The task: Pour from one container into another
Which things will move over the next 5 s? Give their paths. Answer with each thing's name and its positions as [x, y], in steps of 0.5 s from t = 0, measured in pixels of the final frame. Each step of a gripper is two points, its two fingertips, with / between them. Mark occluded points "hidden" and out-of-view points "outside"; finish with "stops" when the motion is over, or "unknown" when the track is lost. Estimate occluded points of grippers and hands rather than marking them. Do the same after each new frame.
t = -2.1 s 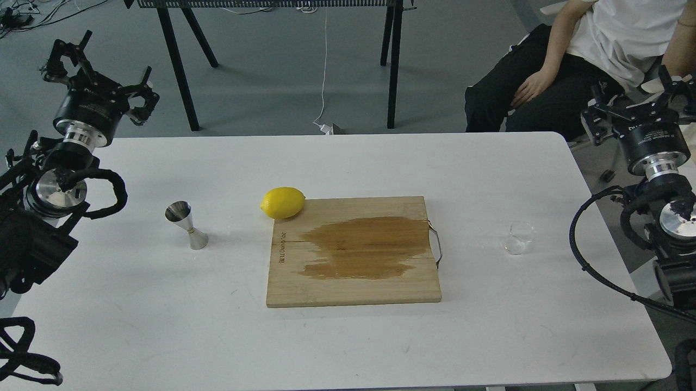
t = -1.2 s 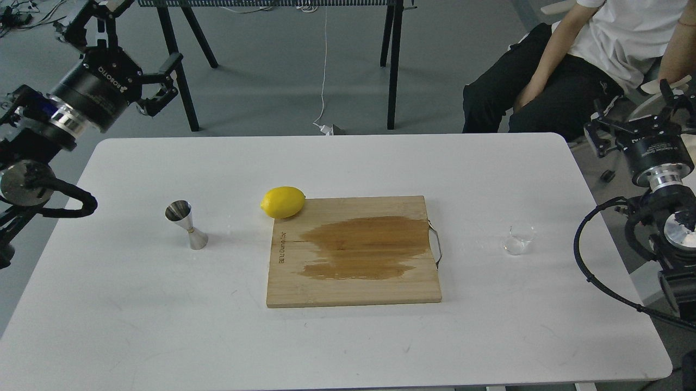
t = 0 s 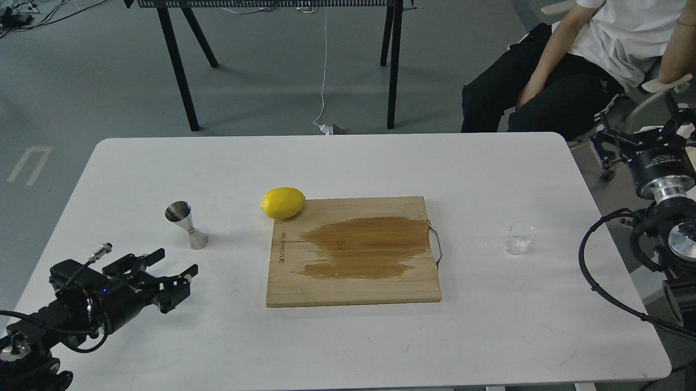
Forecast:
steel jigger: [187, 225] [187, 225] [187, 225] [193, 208] [241, 151] [331, 166] [351, 204] [359, 217] stops
robot's left gripper: [197, 269]/[166, 253] [200, 238]/[173, 228] [200, 229]/[183, 223] [196, 224]/[194, 223] [248, 146]/[246, 145] [347, 183]/[346, 182] [362, 214]/[361, 213] [364, 224]/[362, 222] [367, 226]/[360, 220] [365, 224]/[355, 216] [377, 230]/[357, 213]
robot's right gripper: [669, 94]/[607, 110] [669, 97]/[608, 113] [668, 97]/[607, 112] [670, 100]/[609, 115] [687, 99]/[624, 115] outside/[653, 132] outside/[649, 132] outside/[649, 132] outside/[648, 131] outside/[649, 129] outside/[654, 123]

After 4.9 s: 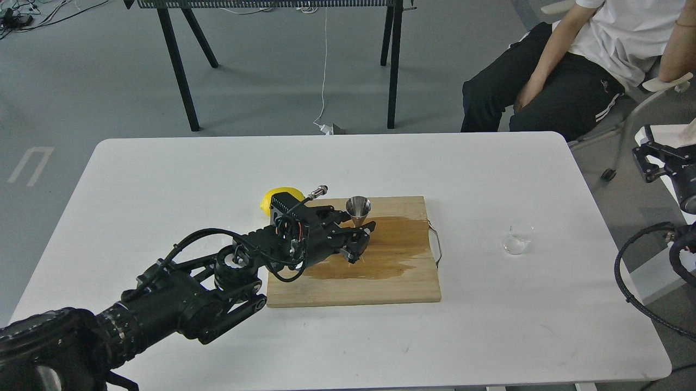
robot's left gripper: [374, 228]/[355, 213] [365, 233]/[344, 214] [327, 234]/[305, 215] [260, 170]/[228, 168] [157, 53]/[184, 96] [92, 57]/[148, 87] [94, 59]/[149, 89] [90, 59]/[146, 89] stops
robot's right gripper: outside/[654, 123] outside/[654, 119] outside/[654, 120] outside/[667, 121] [694, 136]/[633, 148] [649, 195]/[594, 204] [589, 236]/[543, 239] [545, 242]/[504, 250] [541, 243]/[502, 250] [538, 233]/[506, 237] [525, 230]/[508, 232]

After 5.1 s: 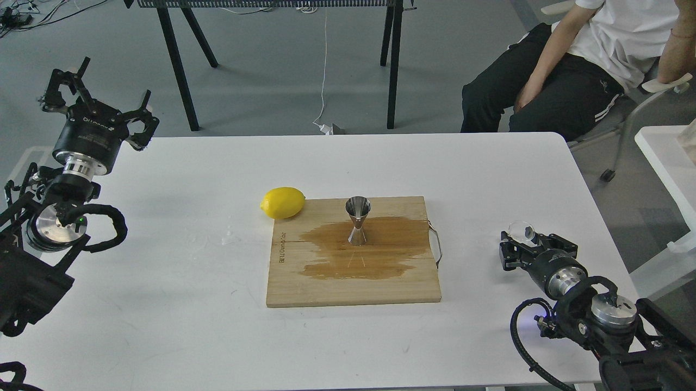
small clear glass cup: [519, 237] [511, 199] [416, 144] [392, 159] [377, 173] [362, 188] [361, 186] [360, 186] [363, 184] [366, 180] [363, 178]
robot's left gripper: [88, 62]/[144, 92] [76, 57]/[134, 87] [74, 57]/[131, 87] [71, 58]/[129, 89] [72, 59]/[129, 90] [63, 55]/[122, 86] stops
robot's right gripper: [524, 231]/[508, 234] [511, 176]/[495, 182] [419, 128]/[406, 143] [382, 149]/[375, 166] [368, 159]/[364, 177] [359, 169]/[358, 186] [358, 169]/[358, 185] [357, 166]/[360, 181] [358, 171]/[361, 185] [359, 169]/[363, 182] [355, 166]/[360, 179]

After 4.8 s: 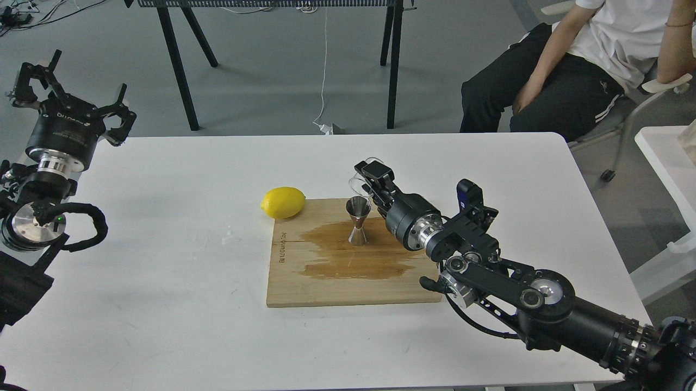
small clear glass cup: [367, 178] [355, 177] [348, 175] [348, 177] [361, 170] [403, 157] [491, 177] [521, 202] [525, 223] [520, 231] [517, 233]
robot's right gripper: [358, 167]/[363, 180] [344, 167]/[350, 179] [337, 167]/[345, 178] [337, 171]/[346, 180] [347, 169]/[357, 177] [396, 129]/[395, 146] [501, 146]/[486, 158] [523, 191]/[507, 196] [533, 212]/[516, 215] [530, 223]/[509, 225] [534, 223]/[498, 228]

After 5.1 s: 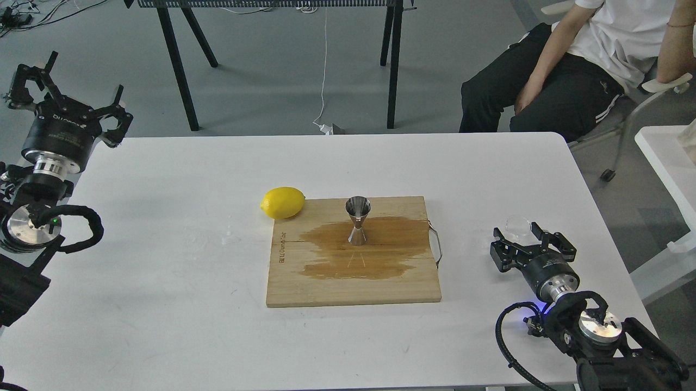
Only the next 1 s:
robot's right gripper: [538, 223]/[498, 228] [558, 163]/[512, 173] [618, 42]/[556, 64]

